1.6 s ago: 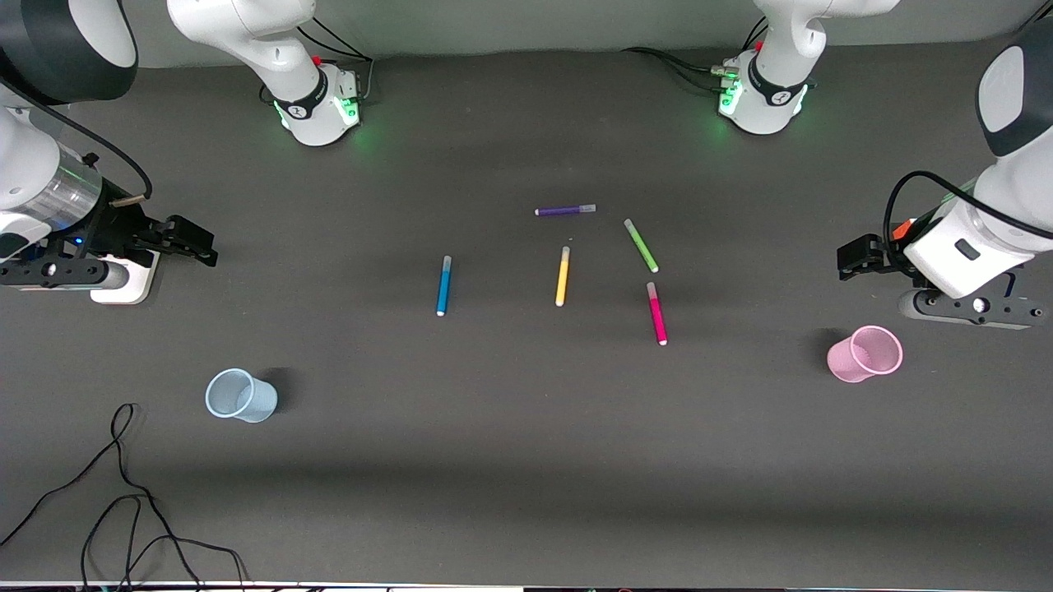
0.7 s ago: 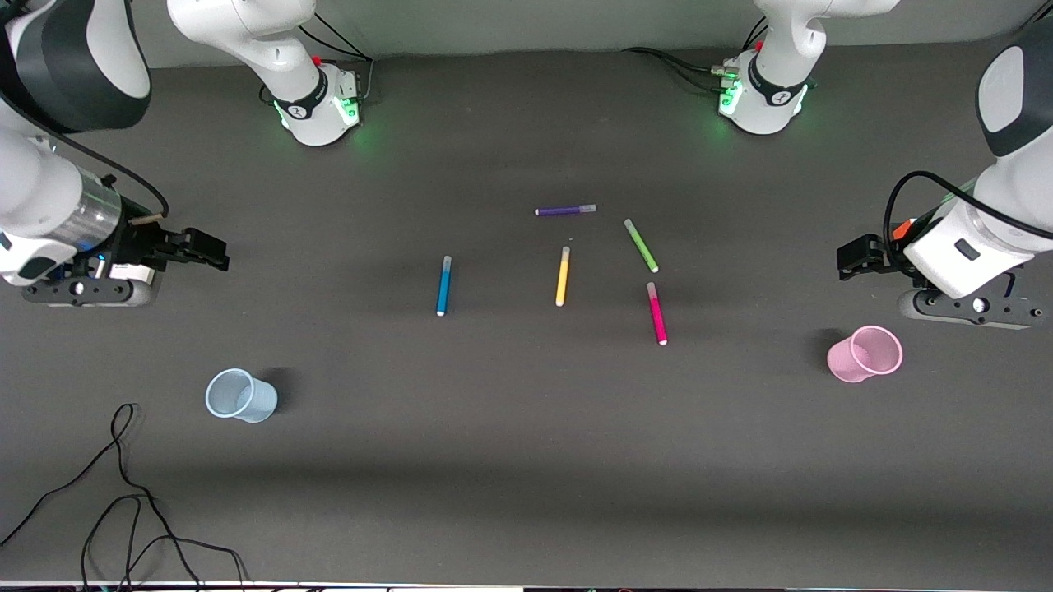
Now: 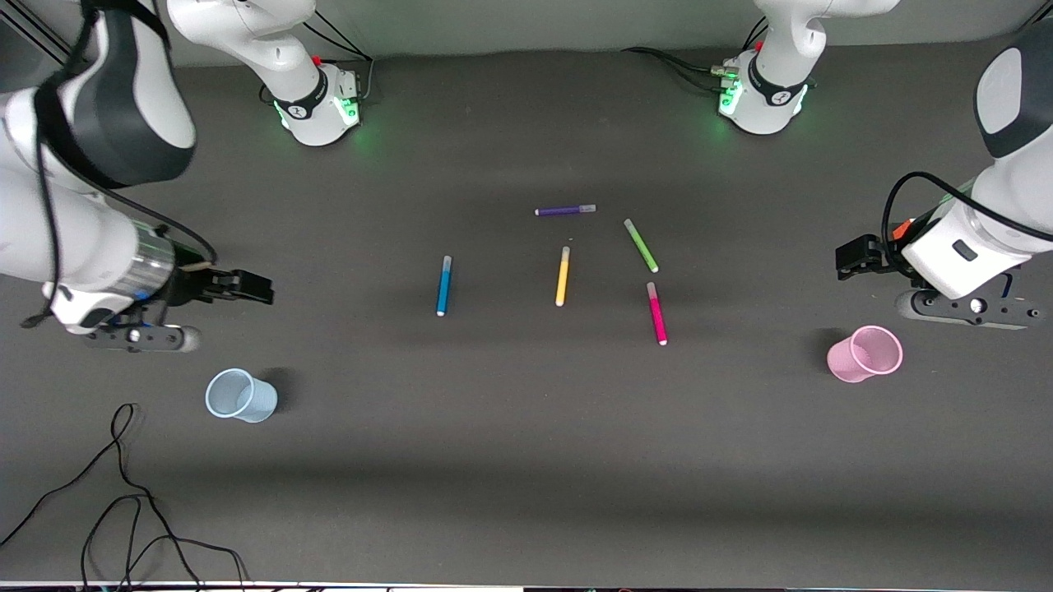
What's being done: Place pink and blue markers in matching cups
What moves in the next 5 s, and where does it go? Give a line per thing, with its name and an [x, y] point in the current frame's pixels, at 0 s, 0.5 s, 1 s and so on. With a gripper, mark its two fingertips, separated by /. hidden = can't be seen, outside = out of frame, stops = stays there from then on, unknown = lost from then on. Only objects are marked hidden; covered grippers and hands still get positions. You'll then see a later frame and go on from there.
blue marker: [443, 286] [443, 286] [443, 286] [443, 286] [443, 286] [443, 286] [433, 293] [386, 324] [267, 366] [203, 411] [205, 413]
pink marker: [656, 312] [656, 312] [656, 312] [656, 312] [656, 312] hidden hidden hidden hidden [671, 319] [757, 330]
robot's left gripper: [843, 274]/[910, 280] [800, 283]/[861, 292] [732, 305]/[785, 311] [678, 320]/[725, 325] [649, 330]/[693, 335] [638, 321]/[679, 326] [630, 318]/[664, 316] [632, 316]/[665, 313] [646, 316]/[657, 315] [656, 321]/[664, 320] [745, 324]/[754, 325]
robot's right gripper: [216, 297]/[271, 298] [286, 319]/[337, 320] [359, 321]/[405, 323] [416, 302]/[457, 301] [419, 303]/[457, 303] [434, 301]/[446, 301] [436, 302]/[444, 302] [388, 337]/[397, 338] [249, 379]/[258, 382] [179, 424]/[188, 429] [195, 418]/[203, 422]

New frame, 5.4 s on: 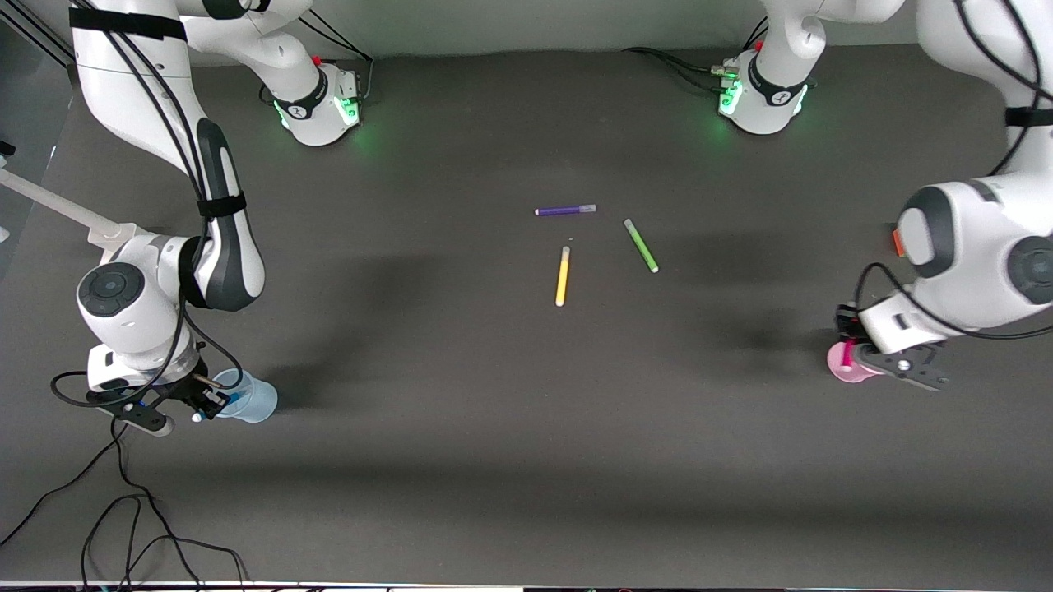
pink marker: [849, 342] [862, 356] stops
robot's left gripper: [844, 337]/[854, 341] [878, 358]/[886, 364] [868, 365]/[875, 372] [866, 366]/[873, 375] [859, 351]/[890, 387] [866, 357]/[905, 397] [856, 330]/[905, 363] [863, 287]/[920, 306] [862, 253]/[927, 260] [846, 250]/[916, 258] [844, 251]/[914, 260]
robot's right gripper: [204, 411]/[212, 414] [196, 406]/[220, 417] [179, 393]/[223, 412] [161, 348]/[213, 363] [129, 285]/[182, 293] [138, 282]/[192, 289] [153, 283]/[210, 289] [155, 284]/[210, 292] [156, 284]/[210, 293] [157, 284]/[211, 293] [171, 282]/[228, 288]

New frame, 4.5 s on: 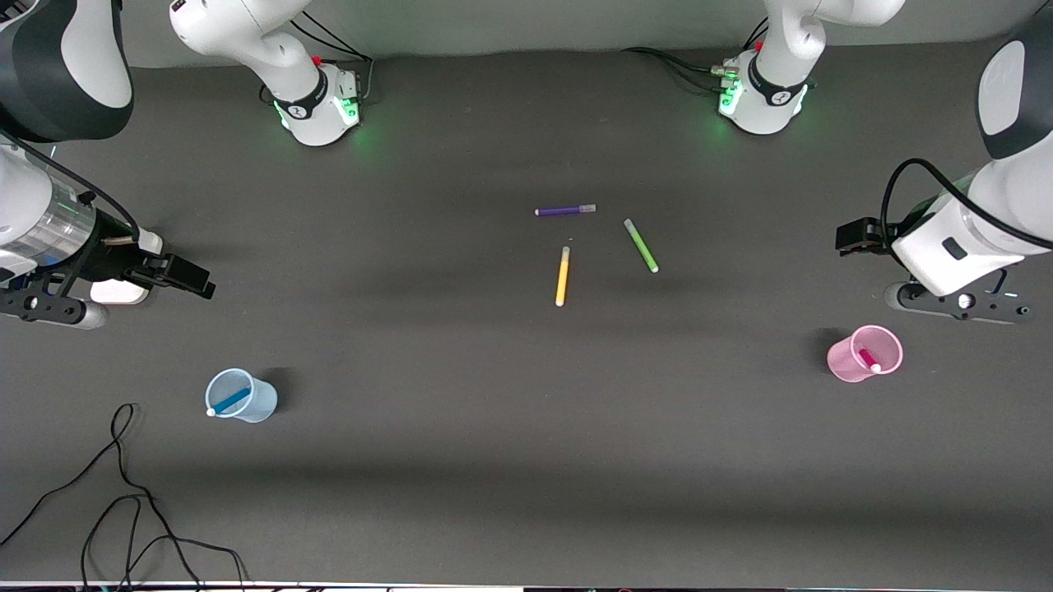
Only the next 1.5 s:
robot's left gripper: [846, 250]/[916, 258] [845, 251]/[915, 260] [873, 258]/[945, 267] [879, 234]/[951, 243]

